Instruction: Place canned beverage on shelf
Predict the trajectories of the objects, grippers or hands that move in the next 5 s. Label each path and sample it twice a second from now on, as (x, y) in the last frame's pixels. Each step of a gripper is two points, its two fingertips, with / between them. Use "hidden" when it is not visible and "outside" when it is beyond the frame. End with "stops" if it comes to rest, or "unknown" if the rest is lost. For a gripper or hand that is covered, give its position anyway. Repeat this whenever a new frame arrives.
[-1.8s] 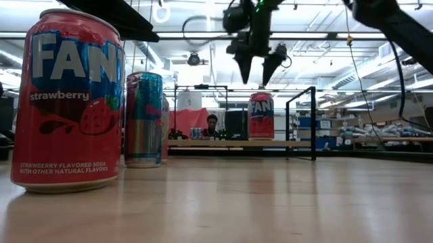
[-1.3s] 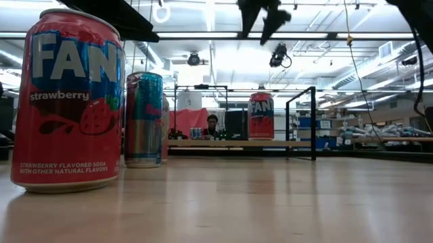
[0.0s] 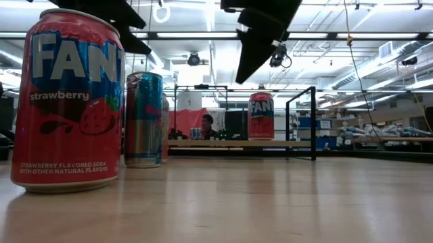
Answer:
slim blue Red Bull can: (143, 119) (143, 119) (143, 119) (143, 119) (144, 119) (146, 119) (154, 119) (187, 88) (208, 82) (213, 86) (215, 90)
robot's left gripper: (151, 52)/(145, 26) (162, 58)/(155, 41) (160, 78)/(150, 67) (153, 85)/(133, 78) (156, 86)/(137, 79) (156, 95)/(141, 93) (170, 91)/(147, 91) (195, 64)/(175, 65) (212, 59)/(199, 63) (221, 59)/(213, 68) (216, 69)/(210, 77)
robot's right gripper: (239, 82)/(246, 76) (248, 70)/(256, 74) (250, 55)/(257, 71) (247, 59)/(253, 74) (247, 59)/(253, 74) (247, 59)/(253, 74) (247, 60)/(253, 75) (251, 62)/(256, 77) (278, 74)/(281, 88) (280, 80)/(284, 94) (278, 83)/(281, 94)

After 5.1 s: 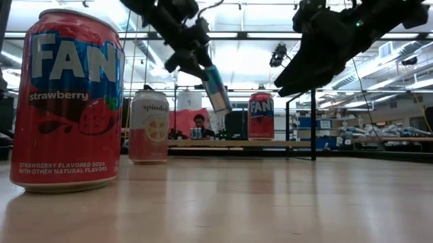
slim blue Red Bull can: (216, 90) (217, 108) (225, 106) (216, 111) (197, 107) (186, 107) (182, 108) (181, 109) (178, 112) stops
robot's left gripper: (215, 72)/(208, 80) (220, 87)/(210, 96) (225, 84)/(213, 93) (218, 91)/(205, 97) (204, 84)/(192, 87) (191, 90)/(176, 92) (192, 90)/(177, 92) (189, 93)/(176, 92) (184, 97)/(175, 96) stops
robot's right gripper: (275, 86)/(279, 95) (275, 90)/(279, 101) (279, 101)/(281, 106) (275, 99)/(279, 105) (274, 96)/(277, 103) (275, 94)/(276, 102) (274, 93)/(276, 101) (273, 92)/(275, 100) stops

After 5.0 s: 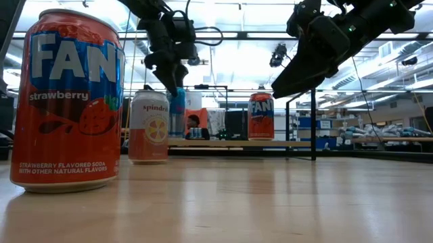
robot's left gripper: (183, 98)/(176, 96) (185, 96)/(178, 97) (195, 92)/(186, 94) (191, 80)/(197, 80) (174, 83)/(187, 80) (177, 89)/(188, 86) (177, 92)/(187, 90) (176, 89)/(185, 89) (190, 81)/(192, 85) (197, 78)/(198, 83) (178, 89)/(185, 90)
robot's right gripper: (272, 89)/(273, 97) (272, 88)/(273, 96) (272, 88)/(273, 96) (273, 89)/(273, 96) (271, 84)/(269, 91) (270, 80)/(267, 89) stops

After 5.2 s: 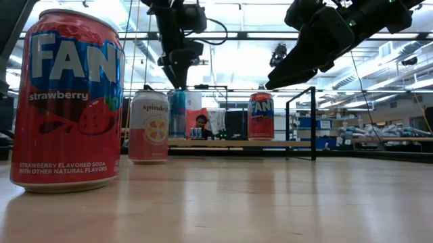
robot's left gripper: (178, 89)/(184, 90) (175, 90)/(183, 90) (174, 79)/(185, 73) (174, 91)/(185, 86) (172, 93)/(183, 90) (173, 93)/(183, 90) (174, 93)/(183, 89) (174, 93)/(181, 89) (176, 99)/(182, 97) (178, 101)/(181, 99) (181, 100)/(177, 99)
robot's right gripper: (269, 79)/(266, 88) (269, 79)/(266, 87) (268, 73)/(264, 84) (268, 71)/(264, 82) (268, 71)/(264, 82) (268, 71)/(264, 82) (268, 67)/(263, 80) stops

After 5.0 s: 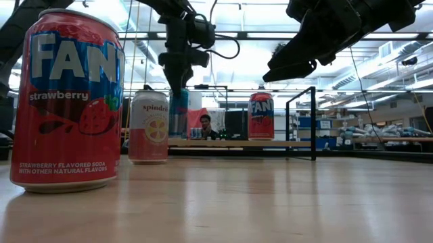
robot's left gripper: (181, 100)/(177, 99) (185, 100)/(173, 99) (187, 100)/(171, 100) (194, 99)/(172, 99) (203, 94)/(180, 97) (210, 84)/(192, 90) (197, 75)/(187, 74) (185, 70)/(167, 71) (145, 63)/(129, 59) (154, 78)/(151, 78) (159, 79)/(152, 82)
robot's right gripper: (268, 67)/(263, 80) (268, 67)/(263, 80) (269, 67)/(263, 80) (269, 67)/(263, 80) (269, 67)/(263, 80) (267, 69)/(263, 79) (266, 69)/(263, 80) (274, 79)/(271, 91) (270, 100)/(268, 113) (273, 83)/(267, 96) (281, 76)/(274, 84)

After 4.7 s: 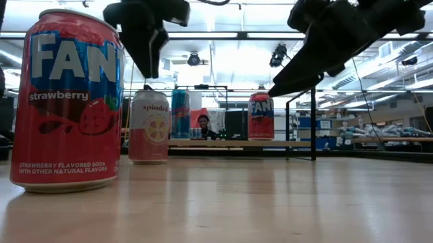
robot's left gripper: (156, 78)/(148, 78) (163, 81)/(159, 84) (156, 86)/(154, 86) (159, 86)/(161, 82) (154, 92)/(155, 89) (155, 93)/(158, 87) (159, 92)/(148, 87) (151, 101)/(144, 98) (154, 98)/(148, 92) (159, 88)/(161, 82) (153, 96)/(157, 91)
robot's right gripper: (275, 83)/(269, 95) (281, 74)/(272, 77) (265, 58)/(258, 57) (275, 69)/(264, 70) (283, 71)/(270, 74) (281, 67)/(267, 71) stops

